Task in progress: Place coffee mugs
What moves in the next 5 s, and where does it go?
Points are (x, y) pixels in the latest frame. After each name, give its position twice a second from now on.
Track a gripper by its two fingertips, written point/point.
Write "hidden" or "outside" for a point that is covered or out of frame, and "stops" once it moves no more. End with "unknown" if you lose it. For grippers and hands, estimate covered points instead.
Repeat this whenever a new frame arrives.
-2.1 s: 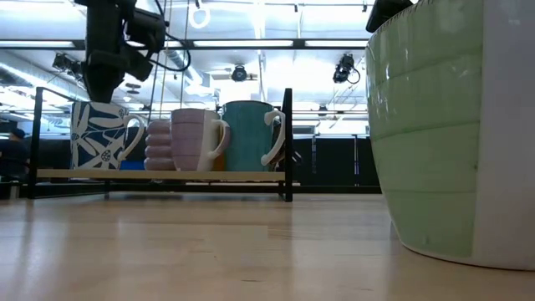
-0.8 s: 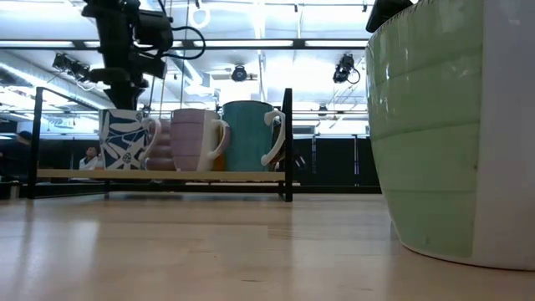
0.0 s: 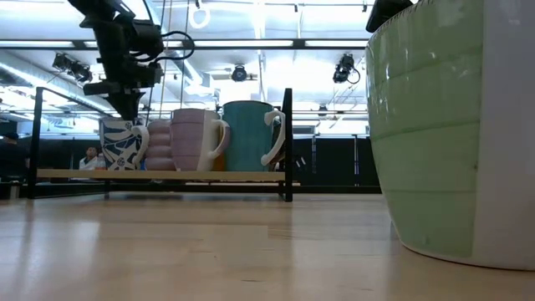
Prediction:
left gripper: (129, 127)/(134, 127) (129, 127)/(135, 127) (128, 132)/(137, 132) (130, 137)/(140, 137) (133, 135)/(141, 135) (137, 110)/(143, 108) (145, 78)/(150, 74) (162, 40)/(167, 37) (162, 17)/(168, 14) outside outside

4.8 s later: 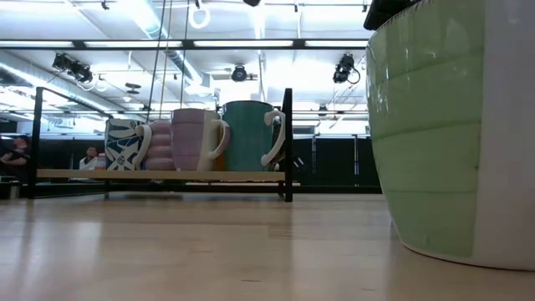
green and white mug: (485, 130) (485, 130) (485, 130) (475, 126) (459, 120) (436, 113) (352, 41) (171, 19) (121, 40) (104, 99) (117, 127)
left gripper: outside (401, 49)/(445, 29) (404, 80)/(450, 57) (400, 98)/(437, 78) (391, 110)/(414, 97) (379, 113)/(396, 102) (312, 41)/(325, 33) outside outside (90, 73)/(97, 74) (99, 105)/(105, 106)
right gripper: (366, 28)/(390, 31) (366, 28)/(390, 31) (366, 28)/(390, 31) (366, 28)/(390, 31) (366, 28)/(390, 31) (366, 39)/(389, 40) (363, 78)/(391, 70) (362, 86)/(393, 77) stops

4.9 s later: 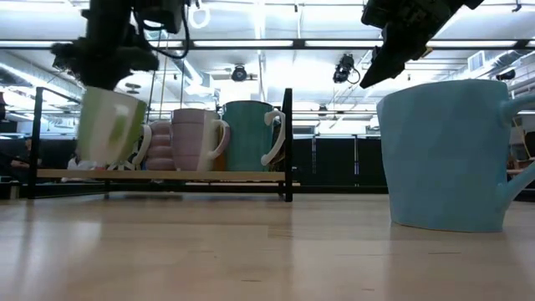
green and white mug: (111, 126) (140, 130) (147, 133) (145, 135) (142, 138) (142, 138) (142, 139) (149, 139) stops
left gripper: (94, 104)/(101, 105) (115, 111)/(122, 111) (121, 115)/(128, 115) (121, 115)/(130, 115) (120, 115)/(135, 116) (121, 115)/(143, 116) (115, 115)/(135, 117) (115, 110)/(136, 112) (112, 85)/(141, 87) (127, 43)/(181, 44) (134, 15)/(204, 17)
right gripper: (362, 87)/(393, 78) (362, 87)/(393, 78) (362, 87)/(393, 78) (362, 87)/(393, 78) (362, 87)/(393, 78) (362, 87)/(393, 78) (362, 87)/(393, 78) (362, 87)/(393, 78) (371, 78)/(405, 74) (393, 58)/(434, 65) (420, 56)/(461, 65)

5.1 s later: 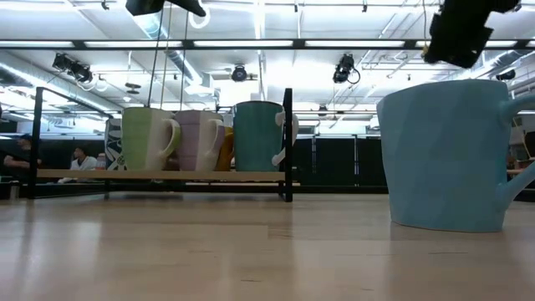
light blue mug: (451, 155) (452, 154) (457, 151) (436, 110) (306, 32) (178, 61) (159, 123) (169, 143) (172, 151) (165, 154) (158, 157)
right gripper: (426, 61)/(466, 68) (438, 86)/(460, 102) (456, 105)/(464, 109) (443, 64)/(451, 69) (329, 13)/(337, 17) (203, 62)/(210, 66) (188, 118)/(195, 122) (195, 135)/(202, 138) (194, 140)/(203, 146) (181, 135)/(198, 147) (169, 130)/(192, 149)

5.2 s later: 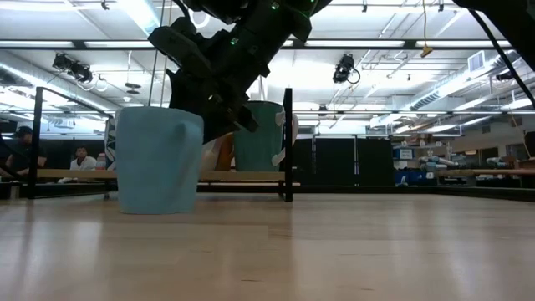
light blue mug: (159, 160) (159, 160) (159, 160) (159, 160) (159, 160) (156, 160) (150, 159) (143, 159) (125, 144) (81, 94) (70, 93)
left gripper: outside outside outside (107, 66)/(117, 59) (133, 115)/(150, 104) (128, 124)/(146, 115) (123, 127)/(135, 121) (118, 130)/(125, 128) (99, 115)/(106, 114) (77, 69)/(84, 70) (59, 72)/(65, 73)
right gripper: (167, 130)/(192, 148) (157, 112)/(180, 120) outside outside outside (375, 31)/(382, 33) (372, 28)/(378, 31) (369, 25)/(375, 29) (368, 24)/(374, 28) (367, 23)/(374, 28) (364, 20)/(371, 25)

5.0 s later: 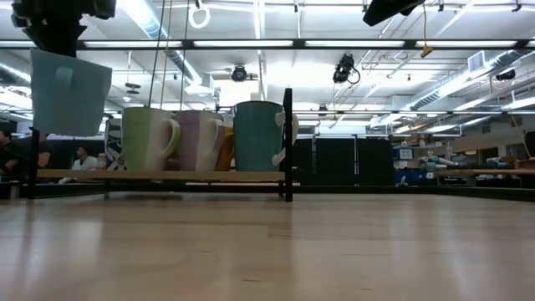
light blue mug: (70, 93) (71, 115) (81, 122) (87, 124) (89, 125) (93, 126) (90, 136) (89, 138) (89, 138) (85, 139) (81, 140)
left gripper: (59, 72)/(65, 73) (57, 96)/(64, 97) (66, 104)/(72, 105) (68, 106)/(74, 107) (68, 108)/(75, 108) (71, 109)/(78, 109) (67, 119)/(74, 120) (65, 121)/(73, 122) (65, 120)/(78, 122) (71, 114)/(87, 116) (90, 95)/(104, 98)

